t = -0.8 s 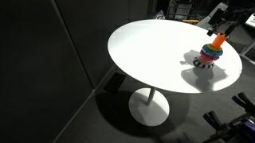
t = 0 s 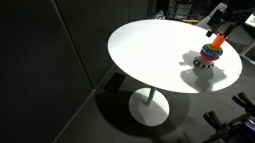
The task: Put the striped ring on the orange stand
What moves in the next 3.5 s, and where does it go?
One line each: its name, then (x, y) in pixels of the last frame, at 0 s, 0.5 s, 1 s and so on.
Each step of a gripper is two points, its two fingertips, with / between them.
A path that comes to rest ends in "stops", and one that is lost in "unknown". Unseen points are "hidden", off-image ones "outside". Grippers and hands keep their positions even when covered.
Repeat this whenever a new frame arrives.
gripper: (225, 35)/(209, 37) (225, 36)/(209, 37) (225, 37)/(209, 38) (226, 34)/(209, 35) (226, 31)/(209, 31) (224, 29)/(207, 29) (221, 31)/(205, 31) (219, 32)/(203, 33)

